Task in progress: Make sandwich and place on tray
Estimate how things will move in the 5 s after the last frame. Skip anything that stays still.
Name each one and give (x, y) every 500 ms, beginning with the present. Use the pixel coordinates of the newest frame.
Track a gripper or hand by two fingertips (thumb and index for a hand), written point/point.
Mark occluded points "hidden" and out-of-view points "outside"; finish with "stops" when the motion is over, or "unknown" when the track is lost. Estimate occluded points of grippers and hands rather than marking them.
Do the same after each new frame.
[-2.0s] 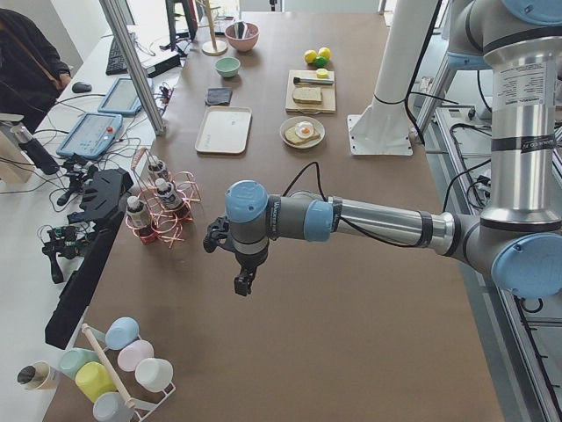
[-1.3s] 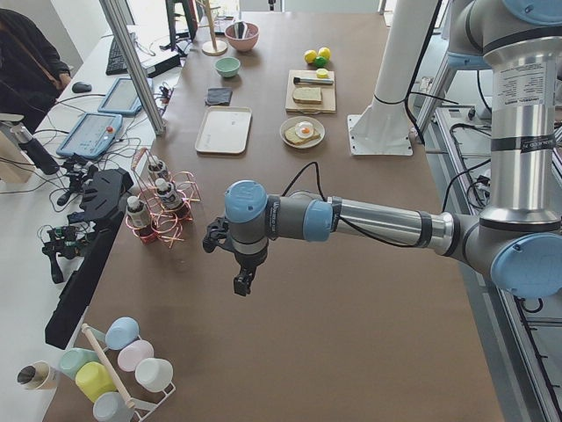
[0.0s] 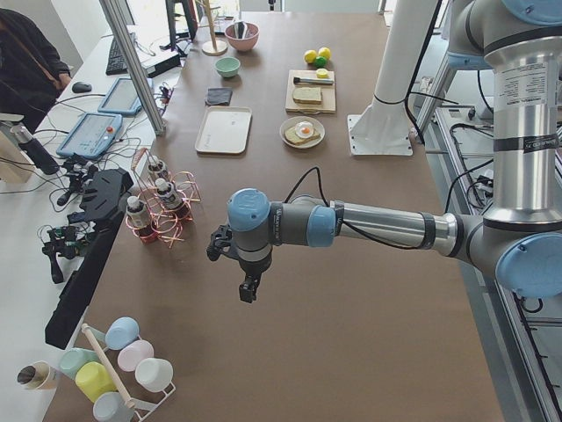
robot's left gripper: (253, 298)/(265, 269) (253, 299)/(265, 269) (253, 299)/(265, 269) (253, 300)/(265, 270) (253, 300)/(265, 271) (253, 300)/(264, 270) (254, 302)/(265, 272) (252, 302)/(264, 272) (236, 279)/(251, 252) (210, 229)/(230, 208) (210, 202)/(225, 179)
robot's right gripper: (272, 13)/(274, 6) (272, 13)/(274, 6) (273, 13)/(274, 6) (273, 13)/(274, 6) (273, 13)/(274, 6) (273, 13)/(274, 6) (273, 13)/(274, 6) (273, 13)/(274, 6) (272, 13)/(274, 5) (268, 10)/(269, 3) (253, 25)/(253, 19)

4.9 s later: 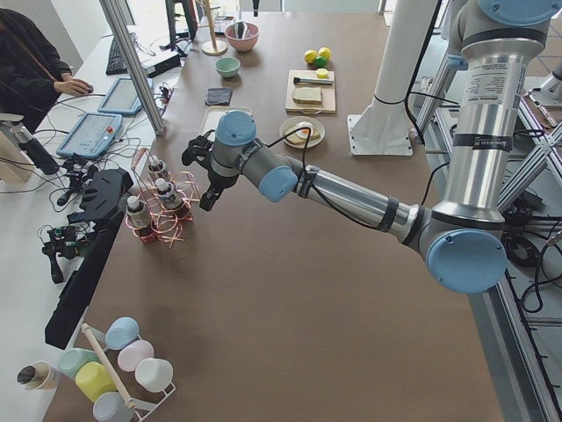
robot's left gripper: (208, 208)/(225, 186) (216, 187)/(230, 166) (215, 177)/(229, 157) (218, 177)/(231, 156) (224, 174)/(234, 153) (227, 170)/(234, 148) stops
robot's right gripper: (256, 20)/(256, 13) (250, 42)/(251, 36) (254, 55)/(254, 49) (271, 63)/(272, 59) (286, 67)/(287, 62) (297, 77)/(297, 72) (303, 87)/(303, 81) (304, 90)/(304, 85) (304, 92)/(304, 88) stops

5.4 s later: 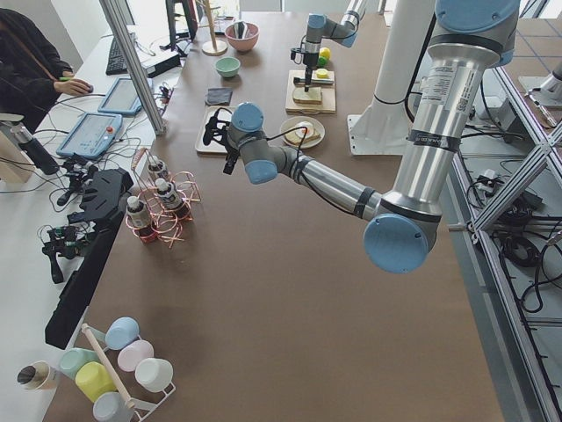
plain bread slice: (307, 95) (307, 95) (304, 89) (301, 84) (299, 95) (297, 106) (298, 116) (300, 120) (302, 124) stops
robot's right gripper: (306, 94)/(305, 90) (305, 93)/(305, 92) (303, 84)/(303, 84) (300, 79)/(300, 79) (296, 88)/(296, 88) (295, 102)/(295, 102) (297, 111)/(297, 111) (297, 117)/(297, 118) (301, 120)/(301, 120) (301, 122)/(301, 122) (299, 117)/(298, 117)

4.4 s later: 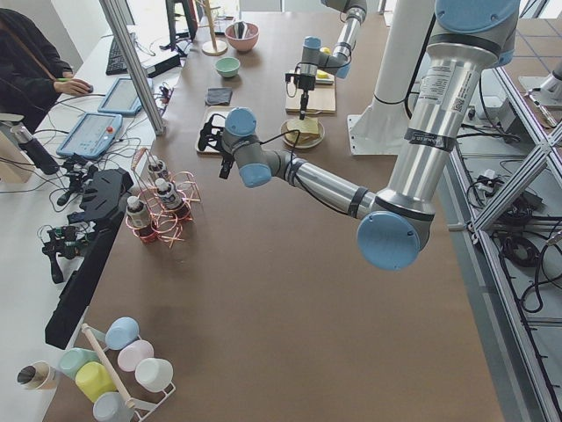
robot's left gripper: (224, 175)/(231, 153) (224, 175)/(230, 153) (226, 171)/(233, 149) (245, 153)/(249, 132) (268, 140)/(270, 120) (282, 136)/(283, 119) (291, 143)/(292, 126) (297, 148)/(298, 134) (301, 151)/(301, 140) (303, 152)/(303, 143) (303, 152)/(304, 145)
robot's right gripper: (301, 122)/(301, 122) (299, 120)/(299, 120) (295, 107)/(294, 108) (285, 92)/(287, 93) (267, 80)/(271, 76) (264, 71)/(265, 63) (265, 61)/(265, 51) (266, 54)/(266, 44) stops

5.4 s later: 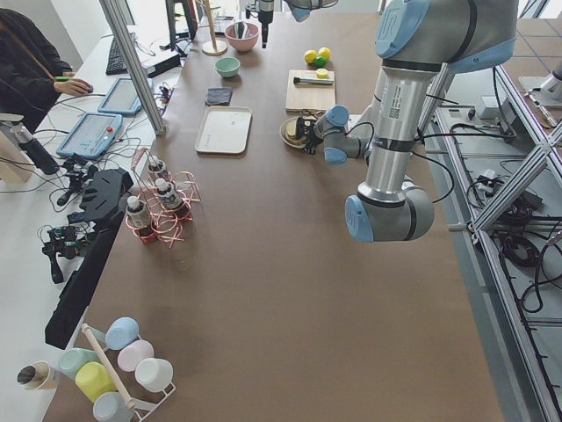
plain bread slice: (303, 127) (304, 125) (304, 124) (304, 123) (302, 116) (296, 111) (291, 106) (281, 102) (270, 98) (257, 99) (246, 105)
round white plate: (302, 132) (302, 131) (302, 129) (302, 128) (299, 122) (292, 118) (285, 115) (274, 112) (261, 109) (246, 110) (235, 116)
bread slice with fried egg: (302, 133) (302, 132) (302, 130) (302, 129) (299, 123) (293, 119) (286, 116) (275, 113) (262, 110) (247, 111) (236, 117)
hand on the left: (83, 84)/(92, 87) (76, 81)/(85, 85) (69, 79)/(77, 82) (63, 77)/(70, 81) (61, 86)/(66, 88) (59, 89)/(64, 91) (57, 92)/(61, 94) stops
robot's left gripper: (303, 151)/(304, 145) (304, 147)/(304, 146) (303, 147)/(303, 146) (301, 145)/(301, 145) (298, 140)/(298, 139) (296, 138)/(295, 137) (293, 134)/(293, 134) (288, 125)/(288, 125) (278, 124)/(278, 123) (259, 125)/(259, 124) (241, 130)/(241, 130)

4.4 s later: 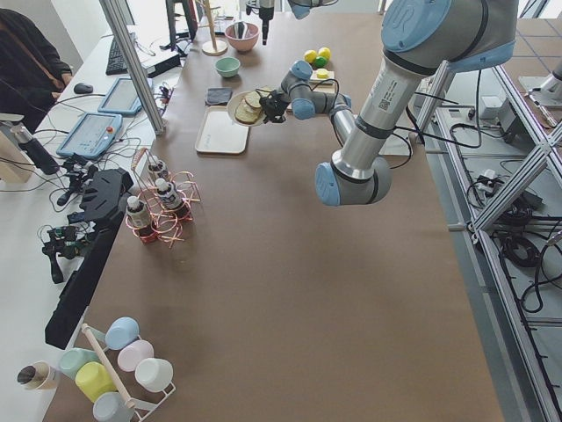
plain bread slice: (260, 98) (249, 104) (238, 110) (231, 114) stops
round white plate: (249, 108) (238, 114) (227, 120) (220, 125) stops
bread slice with fried egg: (250, 109) (239, 115) (228, 121) (221, 125) stops
hand on the left: (56, 93)/(61, 95) (56, 93)/(61, 95) (56, 93)/(61, 95) (60, 92)/(65, 94) (71, 88)/(79, 90) (82, 84)/(92, 87) (83, 84)/(92, 87) (83, 84)/(92, 87) (83, 84)/(92, 87) (78, 81)/(87, 85) (69, 77)/(78, 81)
robot's left gripper: (265, 124)/(264, 123) (245, 128)/(244, 128) (236, 136)/(236, 135) (235, 138)/(234, 137) (237, 140)/(232, 133) (238, 134)/(227, 118) (245, 138)/(235, 121) (245, 157)/(244, 138) (236, 174)/(239, 155) (233, 193)/(235, 172) (217, 249)/(227, 224)
robot's right gripper: (264, 47)/(265, 38) (264, 47)/(264, 38) (264, 47)/(264, 38) (264, 47)/(264, 38) (264, 47)/(264, 38) (263, 46)/(264, 37) (263, 43)/(264, 35) (263, 38)/(263, 29) (269, 26)/(269, 18) (279, 15)/(278, 7) (286, 11)/(284, 4)

